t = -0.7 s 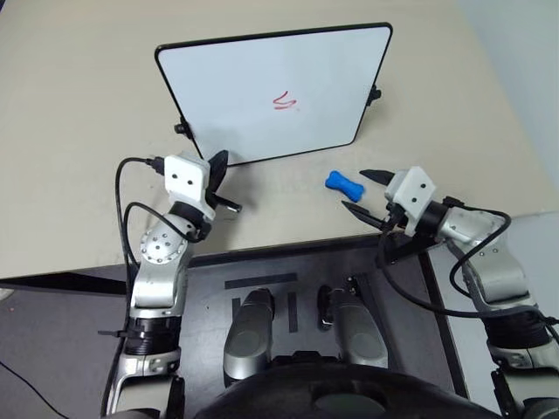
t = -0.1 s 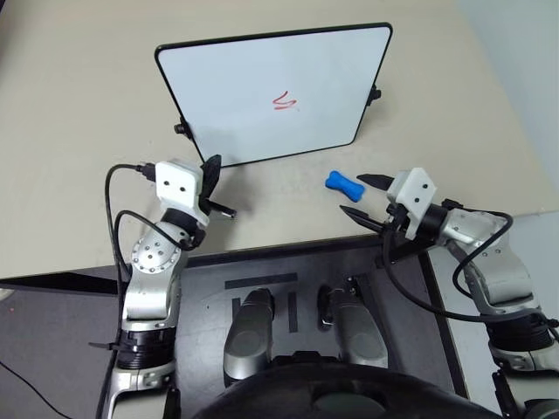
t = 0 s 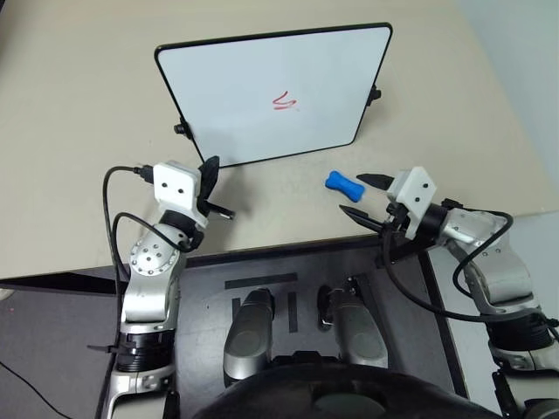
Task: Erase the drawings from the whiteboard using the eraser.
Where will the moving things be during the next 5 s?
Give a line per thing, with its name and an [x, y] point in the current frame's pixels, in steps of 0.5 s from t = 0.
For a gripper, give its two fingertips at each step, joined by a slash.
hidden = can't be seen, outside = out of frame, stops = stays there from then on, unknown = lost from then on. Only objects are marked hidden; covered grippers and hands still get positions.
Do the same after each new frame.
blue bone-shaped eraser: [345, 185] [345, 185] [345, 185] [344, 185] [333, 162] [308, 119] [294, 90] [285, 111] [286, 108] [290, 96] [293, 84]
left gripper: [218, 156]/[214, 167] [220, 161]/[217, 172] [222, 163]/[219, 173] [224, 161]/[220, 171] [225, 158]/[222, 168] [229, 156]/[225, 166] [230, 154]/[226, 164] [231, 152]/[227, 163] stops
right gripper: [355, 176]/[339, 205] [354, 171]/[338, 197] [352, 169]/[337, 194] [347, 174]/[337, 192] [333, 155]/[326, 168] [305, 110]/[302, 124] [292, 79]/[292, 96] [282, 101]/[284, 117] [284, 98]/[285, 114] [288, 85]/[288, 102] [293, 72]/[292, 90]

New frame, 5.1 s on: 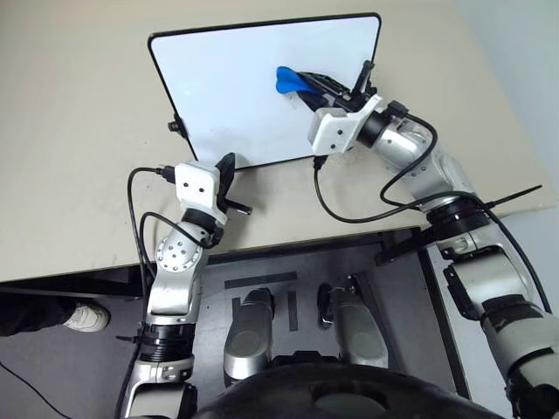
blue bone-shaped eraser: [298, 84] [300, 101] [303, 117] [302, 120] [302, 118] [303, 117] [300, 106] [313, 135] [307, 123] [310, 134] [329, 164]
right gripper: [297, 72]/[296, 90] [299, 90]/[298, 107] [301, 108]/[300, 123] [300, 111]/[299, 126] [300, 109]/[300, 124] [301, 108]/[301, 123] [297, 97]/[297, 113] [310, 127]/[309, 141] [305, 115]/[303, 129] [310, 127]/[307, 139] [329, 157]/[325, 168]

